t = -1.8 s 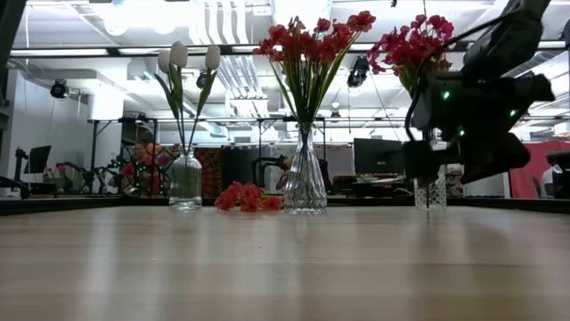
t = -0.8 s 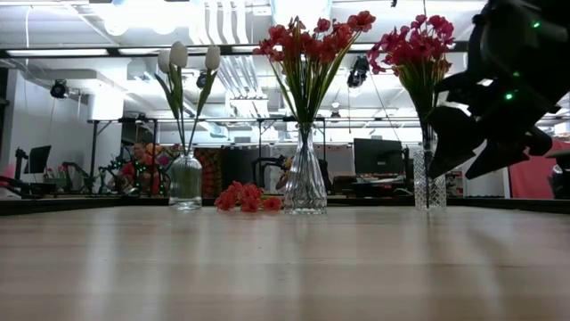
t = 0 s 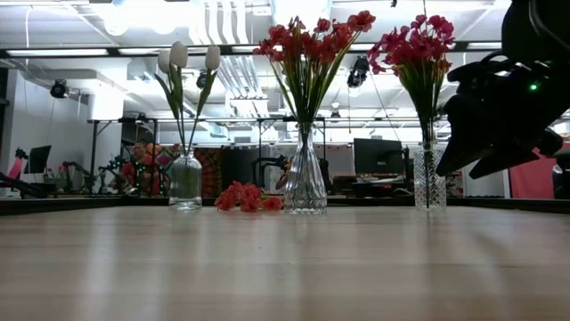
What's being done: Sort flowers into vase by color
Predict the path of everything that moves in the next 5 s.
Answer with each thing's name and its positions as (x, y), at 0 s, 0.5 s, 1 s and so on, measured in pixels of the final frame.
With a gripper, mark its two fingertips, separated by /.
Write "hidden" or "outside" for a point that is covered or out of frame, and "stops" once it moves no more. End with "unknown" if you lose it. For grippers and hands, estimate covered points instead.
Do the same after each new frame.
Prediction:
red flower bunch with green stems: (264, 199) (264, 199) (264, 199) (264, 199) (264, 199) (264, 199) (264, 199) (264, 199) (261, 200) (252, 201) (252, 201)
robot's left gripper: outside (227, 95)/(224, 95) (254, 138)/(255, 138) (251, 166)/(251, 166) (253, 161)/(253, 161) (257, 169)/(257, 169) (259, 183)/(259, 183) (264, 196)/(264, 196) (257, 207)/(257, 207) (240, 199)/(240, 199) (255, 173)/(255, 173)
robot's right gripper: (439, 174)/(472, 177) (443, 178)/(473, 179) (452, 185)/(482, 186) (445, 178)/(476, 180) (440, 173)/(472, 176) (440, 173)/(472, 176) (437, 168)/(468, 172) stops

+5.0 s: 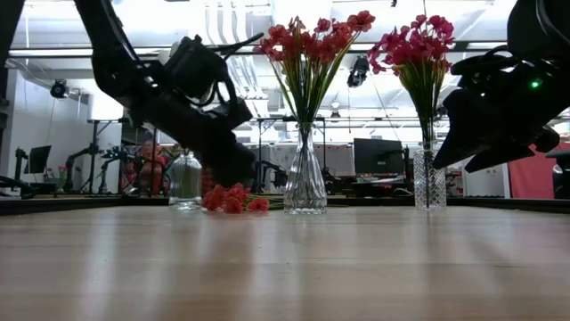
red flower bunch with green stems: (252, 201) (252, 201) (252, 201) (251, 201) (248, 201) (243, 201) (231, 202) (216, 203) (201, 203) (195, 203) (195, 202)
robot's left gripper: (255, 173)/(255, 173) (258, 188)/(258, 188) (248, 197)/(249, 197) (244, 202)/(244, 202) (240, 205)/(240, 206) (234, 205)/(234, 206) (219, 210)/(219, 211) (200, 211)/(200, 211) (180, 210)/(180, 210) (180, 175)/(180, 175) (202, 125)/(202, 125)
robot's right gripper: (435, 167)/(467, 170) (434, 166)/(466, 170) (434, 166)/(466, 170) (434, 166)/(466, 170) (434, 166)/(466, 170) (434, 166)/(466, 170) (434, 166)/(466, 170) (435, 168)/(467, 171) (436, 169)/(467, 172) (408, 154)/(421, 158) (372, 99)/(384, 115)

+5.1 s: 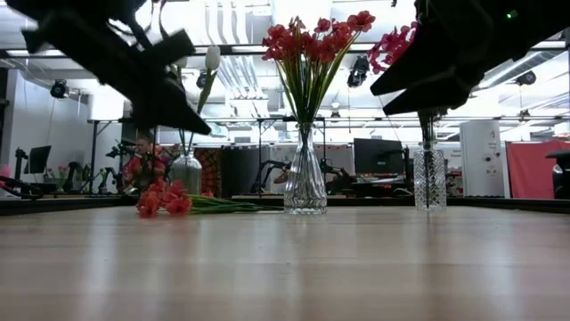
red flower bunch with green stems: (195, 202) (195, 202) (195, 202) (195, 202) (194, 202) (191, 202) (174, 203) (154, 204) (128, 207) stops
robot's left gripper: (209, 130)/(209, 131) (228, 170)/(228, 170) (243, 189)/(243, 189) (243, 196)/(243, 196) (240, 204)/(240, 204) (232, 211)/(232, 211) (218, 209)/(218, 209) (202, 214)/(202, 214) (200, 192)/(200, 192) (178, 138)/(178, 138) (148, 78)/(148, 78)
robot's right gripper: (370, 95)/(383, 113) (369, 92)/(385, 113) (370, 93)/(386, 114) (371, 96)/(387, 115) (371, 96)/(387, 115) (371, 95)/(388, 116) (372, 96)/(389, 116) (374, 95)/(390, 116) (375, 89)/(388, 109) (324, 101)/(344, 111) (250, 93)/(281, 95)

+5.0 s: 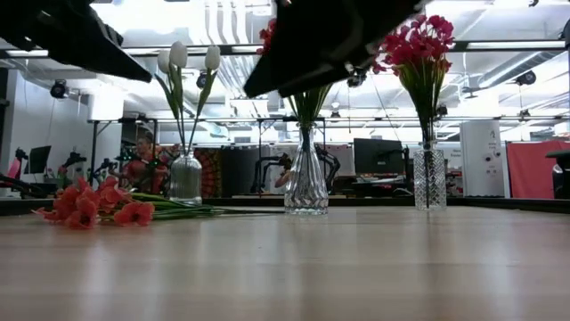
red flower bunch with green stems: (128, 207) (128, 207) (128, 207) (128, 207) (128, 207) (128, 207) (127, 208) (116, 210) (102, 211) (96, 211) (96, 211)
robot's left gripper: (148, 78)/(148, 78) (134, 91)/(134, 91) (154, 136)/(154, 136) (168, 190)/(168, 190) (170, 194)/(170, 194) (172, 193)/(172, 193) (177, 202)/(177, 202) (167, 211)/(167, 211) (158, 208)/(158, 208) (170, 154)/(170, 154) (183, 139)/(183, 139)
robot's right gripper: (250, 93)/(281, 95) (200, 117)/(234, 112) (209, 138)/(232, 121) (206, 148)/(224, 134) (193, 152)/(211, 137) (188, 199)/(206, 179) (190, 199)/(207, 179) (188, 204)/(203, 183) (185, 208)/(196, 187) (191, 213)/(199, 190) (189, 211)/(197, 189)

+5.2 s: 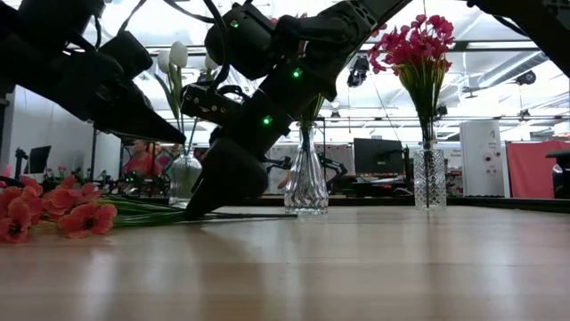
red flower bunch with green stems: (96, 211) (96, 211) (96, 211) (94, 211) (94, 212) (120, 199) (141, 148) (138, 71) (208, 44) (278, 16) (315, 3)
robot's left gripper: (183, 139)/(183, 139) (184, 130)/(184, 130) (185, 123)/(185, 123) (185, 123)/(185, 123) (185, 122)/(185, 122) (189, 83)/(189, 83) (186, 63)/(186, 63) (187, 69)/(187, 69) (193, 84)/(193, 84) (200, 55)/(200, 55) (258, 45)/(258, 45)
robot's right gripper: (188, 211)/(197, 189) (190, 213)/(200, 191) (189, 214)/(197, 196) (193, 225)/(198, 216) (195, 227)/(196, 225) (220, 204)/(221, 204) (251, 150)/(251, 150) (246, 97)/(246, 97) outside/(207, 1) outside outside

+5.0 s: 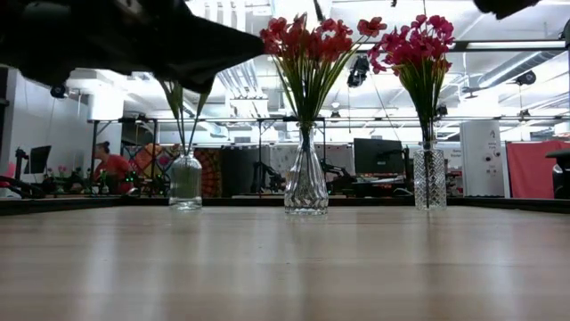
red flower bunch with green stems: (315, 3) hidden hidden hidden hidden hidden hidden (312, 4) (311, 4) (310, 4) (348, 3)
robot's left gripper: (258, 45)/(258, 45) (282, 1)/outside outside outside outside outside outside outside (322, 7)/(322, 7) (321, 7)/(322, 5) (311, 42)/(318, 37)

